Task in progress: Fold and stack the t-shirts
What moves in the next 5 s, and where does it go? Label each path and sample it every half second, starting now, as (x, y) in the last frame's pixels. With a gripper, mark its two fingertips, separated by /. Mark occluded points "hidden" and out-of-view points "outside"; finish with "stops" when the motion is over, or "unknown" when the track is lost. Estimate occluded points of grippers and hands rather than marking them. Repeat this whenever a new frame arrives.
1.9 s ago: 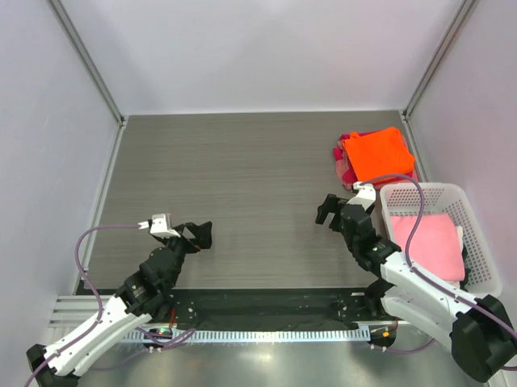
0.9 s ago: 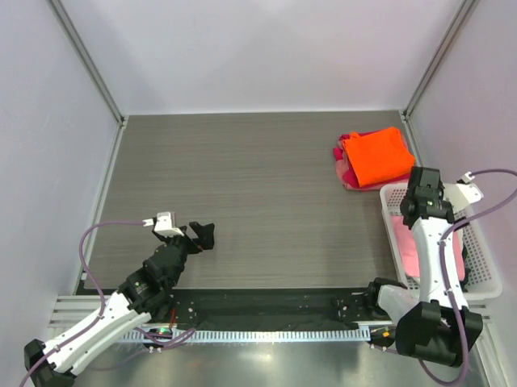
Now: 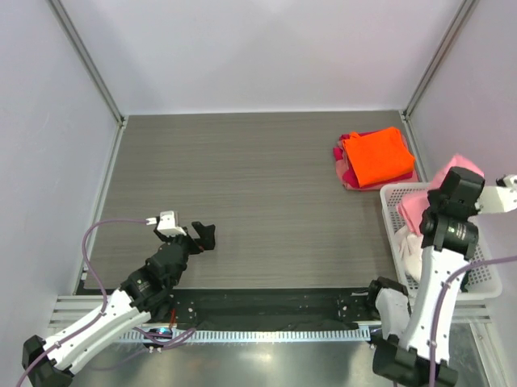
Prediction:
pink t-shirt: (443, 196) (326, 152) (262, 191) (279, 208) (281, 207) (270, 205) (224, 197) (242, 214) stops
robot's left gripper: (187, 227)/(213, 225) (187, 226)/(213, 223) (181, 223)/(207, 219) (184, 226)/(210, 223) (178, 225)/(204, 219) (178, 227)/(203, 221) (177, 227)/(203, 220) (179, 228)/(205, 222) (193, 238)/(218, 232) (192, 236)/(207, 231) (195, 235)/(204, 231)
robot's right gripper: (444, 193)/(444, 194) (327, 145)/(327, 145) (271, 175)/(298, 177) (276, 238)/(289, 234) (253, 233)/(266, 228) (253, 227)/(253, 227) (278, 160)/(279, 160) (300, 216)/(317, 219) (258, 200)/(272, 197) (248, 185)/(260, 183) (254, 190)/(264, 189)

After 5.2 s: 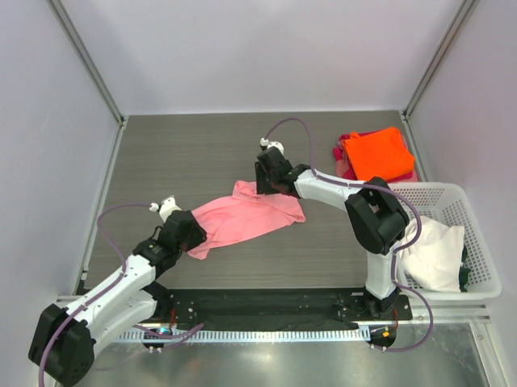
robot's left gripper: (194, 236)/(204, 231) (192, 238)/(201, 233) (199, 233)/(200, 232) (199, 222)/(199, 222) (197, 226)/(197, 226) (199, 228)/(199, 228) (201, 230)/(205, 228) (202, 226)/(205, 225) (202, 219)/(205, 218) (195, 235)/(207, 231) (192, 236)/(206, 232)
robot's right gripper: (258, 189)/(268, 188) (258, 187)/(269, 186) (259, 189)/(270, 188) (245, 181)/(260, 180) (256, 192)/(258, 192) (290, 184)/(290, 184) (298, 179)/(298, 179) stops

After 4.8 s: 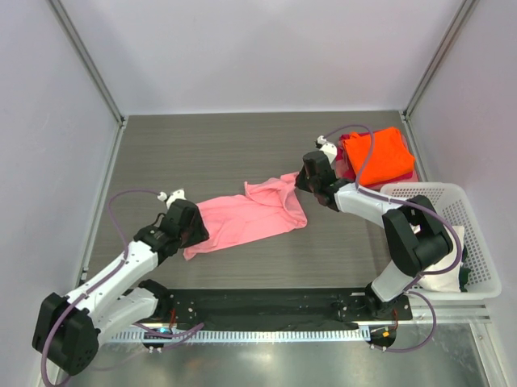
pink t-shirt: (245, 216) (245, 216) (245, 215) (247, 211) (240, 206) (241, 205) (252, 208) (258, 210) (258, 212) (254, 213) (254, 215)
robot's left gripper: (195, 237)/(207, 232) (193, 234)/(203, 231) (207, 232)/(207, 232) (191, 187)/(191, 187) (160, 146)/(160, 146) (174, 151)/(174, 151) (172, 181)/(172, 181) (167, 210)/(167, 210) (158, 213)/(158, 213) (134, 209)/(134, 209) (142, 213)/(142, 213)
robot's right gripper: (299, 178)/(299, 178) (299, 178)/(299, 178) (300, 178)/(300, 178) (339, 171)/(339, 171) (358, 200)/(358, 200) (348, 208)/(348, 208) (340, 215)/(344, 218) (303, 181)/(312, 183) (261, 170)/(276, 170) (273, 168)/(283, 167) (291, 173)/(305, 174)

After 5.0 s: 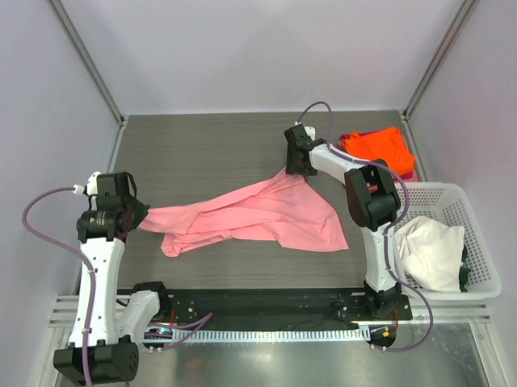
pink t-shirt: (254, 215) (254, 215) (254, 214) (253, 214) (241, 192) (230, 152) (231, 176) (235, 181) (245, 107) (252, 135) (254, 184)
robot's left gripper: (142, 213)/(142, 213) (143, 209)/(143, 208) (144, 206)/(145, 206) (146, 206)/(146, 206) (146, 161)/(146, 161) (114, 94)/(115, 94) (67, 119)/(67, 118) (151, 81)/(151, 81) (124, 14)/(124, 14) (174, 167)/(174, 167) (175, 227)/(175, 227)
robot's right gripper: (292, 173)/(306, 174) (281, 169)/(294, 168) (279, 163)/(291, 162) (279, 163)/(279, 163) (293, 136)/(293, 136) (337, 73)/(337, 73) (392, 110)/(392, 110) (336, 94)/(336, 94) (369, 36)/(369, 36) (335, 165)/(335, 165) (340, 219)/(340, 219)

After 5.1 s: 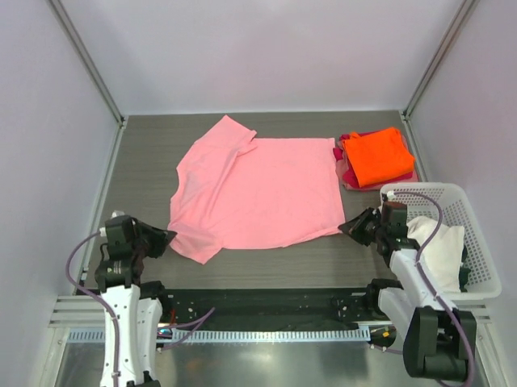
pink t-shirt: (254, 191) (253, 187) (252, 177) (254, 174) (255, 175) (255, 175) (255, 175) (256, 174) (249, 164) (244, 167) (252, 202)
robot's left gripper: (174, 233)/(174, 233) (170, 224)/(170, 224) (172, 185)/(172, 185) (184, 166)/(184, 166) (186, 171)/(198, 148) (177, 225)/(187, 200) (178, 224)/(185, 203) (176, 206)/(176, 206) (164, 190)/(164, 190) (154, 192)/(154, 191) (156, 249)/(162, 229)
robot's right gripper: (340, 227)/(340, 227) (345, 218)/(345, 218) (343, 196)/(343, 196) (342, 184)/(342, 184) (337, 186)/(347, 194) (333, 209)/(340, 217) (339, 210)/(339, 210) (343, 210)/(343, 210) (348, 189)/(348, 189) (351, 179)/(351, 179) (348, 221)/(353, 227)

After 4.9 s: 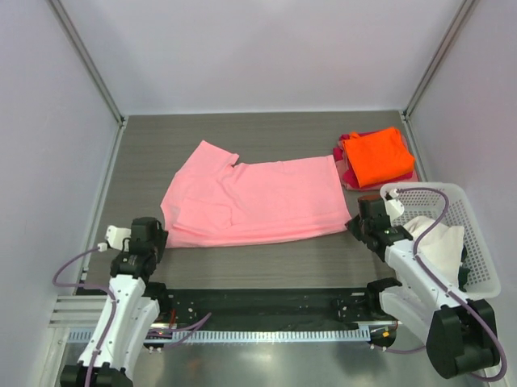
robot's left gripper: (157, 247)/(162, 233) (143, 220)/(158, 194) (175, 173)/(193, 154) (186, 151)/(203, 135) (182, 154)/(201, 141) (189, 148)/(204, 138) (203, 143)/(208, 140) (207, 139)/(207, 139) (194, 140)/(194, 140) (203, 133)/(203, 132) (191, 153)/(191, 153)
robot's right gripper: (349, 223)/(352, 226) (347, 192)/(356, 199) (328, 162)/(339, 166) (327, 153)/(337, 157) (327, 156)/(332, 158) (329, 157)/(329, 157) (329, 157)/(329, 157) (326, 151)/(326, 151) (330, 145)/(330, 145) (330, 146)/(330, 146) (338, 157)/(338, 157)

